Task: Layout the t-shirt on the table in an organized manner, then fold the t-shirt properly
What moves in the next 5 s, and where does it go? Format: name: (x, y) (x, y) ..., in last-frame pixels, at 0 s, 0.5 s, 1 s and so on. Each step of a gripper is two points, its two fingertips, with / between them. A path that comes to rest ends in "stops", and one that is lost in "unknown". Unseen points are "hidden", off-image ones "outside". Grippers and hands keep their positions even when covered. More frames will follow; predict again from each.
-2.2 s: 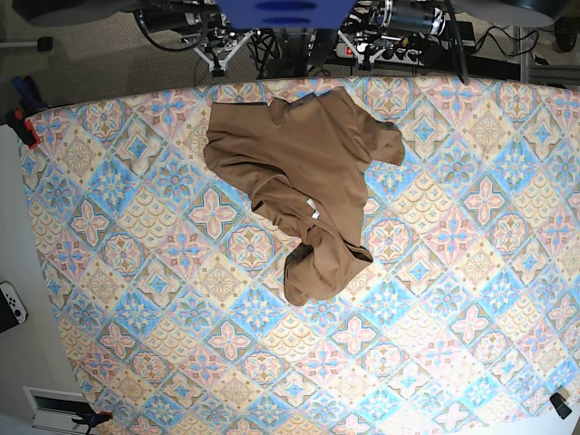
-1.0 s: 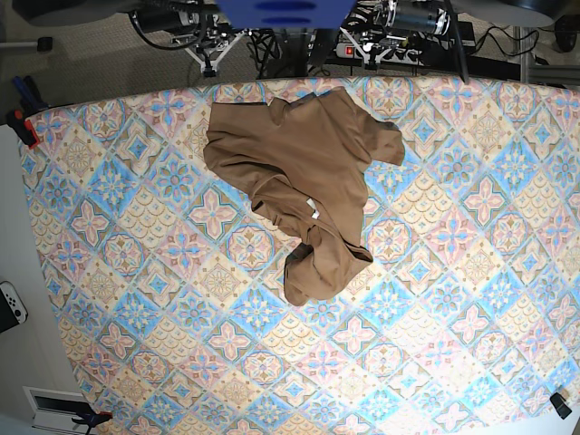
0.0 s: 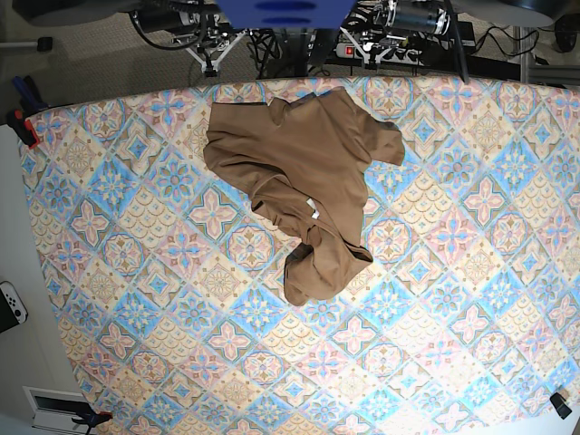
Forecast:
robot's left gripper: (361, 40)/(361, 40) (370, 17)/(370, 17) (392, 21)/(392, 21) (396, 44)/(396, 44) (390, 61)/(390, 61) (412, 120)/(402, 119) (417, 147)/(404, 145) (427, 151)/(407, 147) (439, 148)/(419, 146) stops
robot's right gripper: (216, 39)/(216, 39) (195, 22)/(195, 22) (173, 23)/(173, 23) (146, 33)/(146, 33) (133, 53)/(132, 53) (141, 92)/(141, 92) (211, 106)/(186, 113) (239, 160)/(216, 172) (264, 182)/(241, 196) (257, 168)/(237, 182) (258, 166)/(242, 178)

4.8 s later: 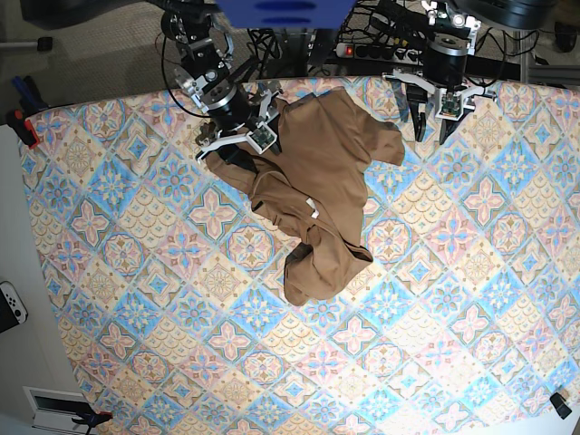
brown t-shirt: (308, 179) (308, 180) (278, 188) (240, 195) (229, 198) (218, 200) (207, 203) (207, 209) (220, 219) (228, 224) (227, 224)
robot's left gripper: (439, 148)/(420, 146) (438, 147)/(419, 144) (438, 148)/(419, 145) (435, 166)/(416, 164) (430, 166)/(410, 162) (326, 154)/(299, 135) (289, 138)/(267, 118) (264, 137)/(263, 136) (377, 198)/(375, 197) (393, 204)/(392, 203) (394, 197)/(392, 196)
robot's right gripper: (260, 155)/(240, 169) (244, 190)/(242, 191) (172, 224)/(170, 224) (77, 253)/(75, 253) (73, 234)/(63, 230) (77, 226)/(53, 215) (80, 217)/(55, 207) (80, 213)/(56, 203) (80, 212)/(56, 203) (86, 196)/(62, 185) (110, 178)/(87, 169)

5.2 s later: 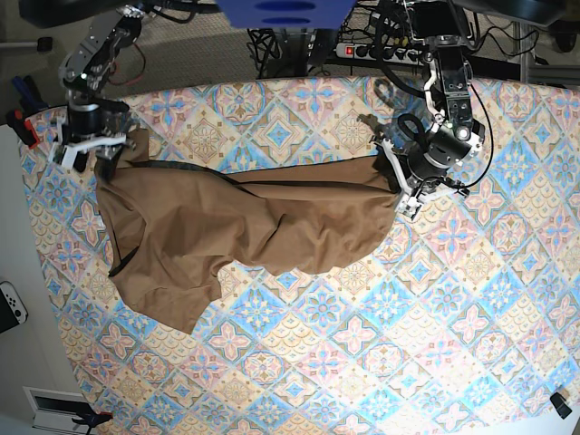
brown t-shirt: (227, 224) (224, 226) (222, 227) (219, 229) (216, 230) (255, 258) (276, 283) (296, 278) (292, 286) stops
robot's left gripper: (394, 198)/(393, 197) (394, 197)/(393, 197) (391, 186)/(390, 185) (390, 191)/(388, 190) (384, 221)/(382, 220) (419, 292)/(417, 291) (441, 310)/(439, 310) (433, 298)/(431, 298) (448, 289)/(430, 287) (454, 279)/(420, 274) (416, 246)/(387, 229)
robot's right gripper: (111, 171)/(89, 161) (124, 157)/(104, 147) (106, 160)/(104, 160) (92, 168)/(90, 167) (58, 225)/(56, 225) (84, 309)/(81, 309) (93, 377)/(90, 377) (178, 348)/(176, 348) (221, 390)/(187, 397) (225, 413)/(189, 424) (163, 318)/(131, 319)

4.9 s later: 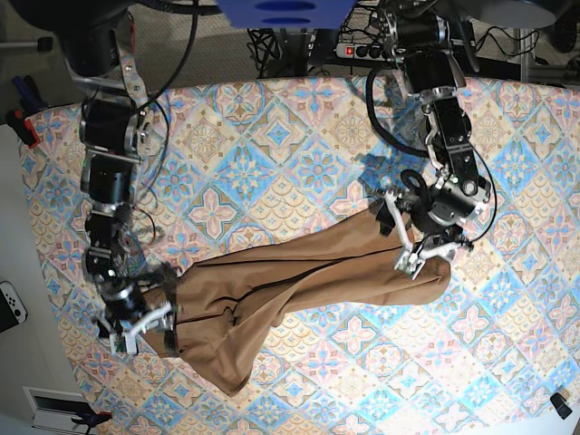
brown t-shirt: (295, 286) (295, 286) (295, 286) (295, 286) (290, 284) (277, 277) (267, 269) (256, 262) (254, 260) (254, 260) (255, 255)
robot's left gripper: (414, 256)/(385, 239) (415, 241)/(387, 224) (415, 229)/(387, 212) (427, 222)/(400, 204) (431, 222)/(404, 204) (430, 222)/(402, 204) (422, 214)/(395, 195) (384, 232)/(356, 216) (401, 219)/(376, 214) (353, 223)/(339, 217) (361, 218)/(360, 217)
robot's right gripper: (168, 336)/(136, 337) (155, 284)/(125, 284) (155, 287)/(125, 287) (173, 277)/(143, 278) (176, 280)/(175, 280) (140, 274)/(139, 275) (127, 256)/(126, 256) (131, 241)/(130, 241) (133, 239)/(132, 239) (133, 239)/(132, 239) (128, 245)/(127, 245)

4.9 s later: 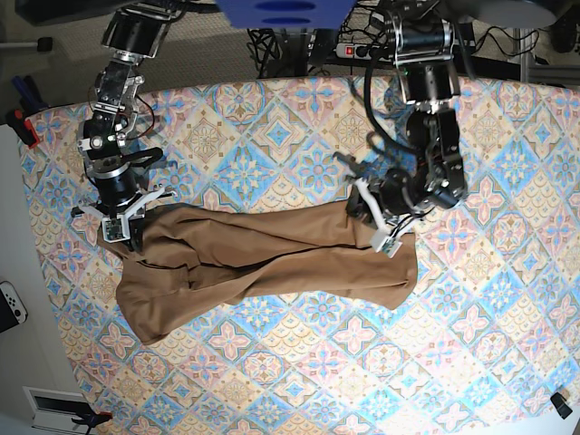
brown t-shirt: (254, 260) (260, 235) (290, 263) (290, 260) (290, 257) (292, 257) (293, 257) (293, 257) (293, 257) (293, 258) (284, 254)
robot's left gripper: (353, 217)/(352, 216) (416, 231)/(415, 230) (461, 247)/(460, 246) (446, 246)/(445, 246) (446, 246)/(445, 246) (445, 246)/(444, 245) (439, 246)/(438, 246) (439, 246)/(438, 246) (439, 246)/(438, 246) (440, 246)/(439, 246) (443, 241)/(442, 241)
robot's right gripper: (131, 239)/(130, 239) (119, 267)/(118, 267) (154, 310)/(152, 310) (184, 265)/(168, 271) (237, 274)/(226, 288) (166, 327)/(147, 333) (173, 283)/(156, 285) (176, 264)/(161, 264) (172, 288)/(157, 287) (178, 283)/(166, 282) (144, 322)/(143, 322)

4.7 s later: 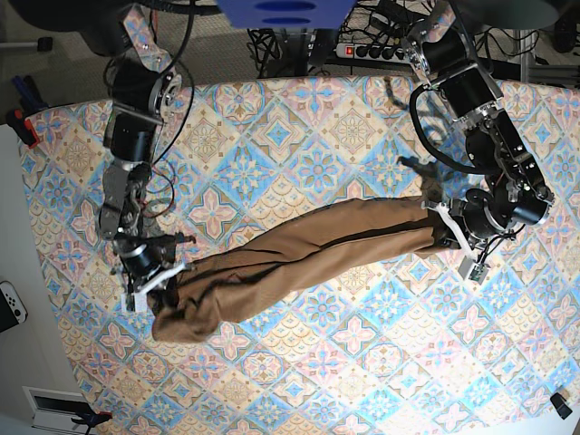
brown t-shirt: (293, 258) (278, 250) (263, 241) (253, 227) (252, 226) (252, 226) (252, 226) (252, 226) (252, 226) (252, 226) (251, 241)
robot's left gripper: (440, 246)/(439, 246) (437, 242)/(436, 241) (434, 233)/(433, 233) (432, 228)/(431, 227) (433, 226)/(432, 225) stops
robot's right gripper: (171, 289)/(170, 289) (129, 304)/(128, 305) (138, 227)/(136, 227) (132, 177)/(118, 177) (112, 209)/(94, 209) (185, 206)/(169, 210) (179, 222)/(163, 225) (164, 234)/(149, 237) (166, 224)/(151, 227) (164, 226)/(157, 227) (119, 249)/(117, 250)

